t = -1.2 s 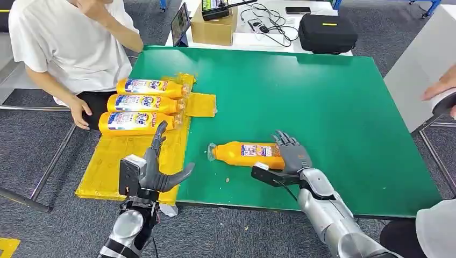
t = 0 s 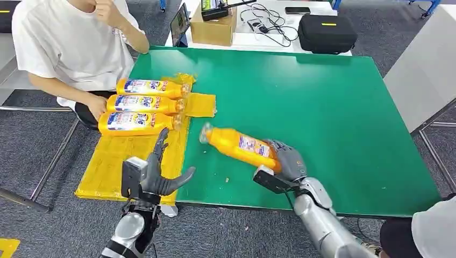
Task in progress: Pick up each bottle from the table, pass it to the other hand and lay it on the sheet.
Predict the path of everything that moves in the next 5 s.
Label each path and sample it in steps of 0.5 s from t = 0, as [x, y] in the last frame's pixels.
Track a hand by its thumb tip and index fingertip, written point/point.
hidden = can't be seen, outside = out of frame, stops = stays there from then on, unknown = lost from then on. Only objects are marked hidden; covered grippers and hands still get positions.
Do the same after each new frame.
orange detergent bottle: [244, 148] [261, 124] [212, 152] [193, 167] [188, 172] [189, 169] [189, 170] [190, 173] [163, 157] [141, 144] [142, 146]
left robot hand: [194, 168]/[167, 128] [186, 175]/[157, 143] [196, 185]/[167, 154] [198, 183]/[172, 144] [198, 179]/[176, 134] [201, 174]/[184, 139] [202, 175]/[187, 142] [208, 180]/[192, 148] [187, 164]/[175, 133] [170, 152]/[162, 122] [173, 157]/[166, 125]
right robot hand: [262, 167]/[264, 140] [266, 155]/[286, 124] [230, 179]/[238, 142] [210, 193]/[213, 155] [200, 199]/[203, 162] [200, 199]/[205, 161] [199, 204]/[205, 160] [192, 205]/[202, 150] [239, 180]/[249, 146] [276, 161]/[285, 144] [273, 163]/[280, 145]
seated person's left hand: [107, 108]/[101, 121] [115, 101]/[109, 113] [114, 101]/[109, 112] [114, 102]/[108, 113] [114, 102]/[108, 113] [113, 102]/[107, 113] [111, 99]/[104, 110] [113, 87]/[106, 94] [113, 85]/[106, 92] stops
seated person's right hand: [95, 9]/[100, 0] [95, 5]/[101, 0] [103, 5]/[106, 1] [104, 5]/[108, 4] [97, 15]/[101, 18] [78, 63]/[74, 70] [98, 68]/[98, 73] [147, 24]/[157, 19] [158, 29]/[168, 25] [167, 34]/[176, 31] [168, 34]/[178, 31]

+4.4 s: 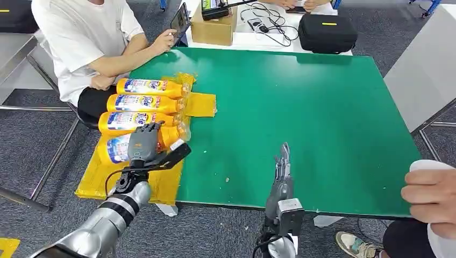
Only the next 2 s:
orange detergent bottle: [141, 143] [142, 146] [143, 148] [146, 152] [147, 153]
left robot hand: [170, 151]/[161, 122] [172, 156]/[165, 124] [175, 160]/[169, 126] [185, 168]/[177, 127] [187, 166]/[169, 122]
right robot hand: [277, 160]/[286, 143] [273, 163]/[281, 145] [269, 165]/[277, 147] [266, 166]/[272, 147] [263, 166]/[268, 147]

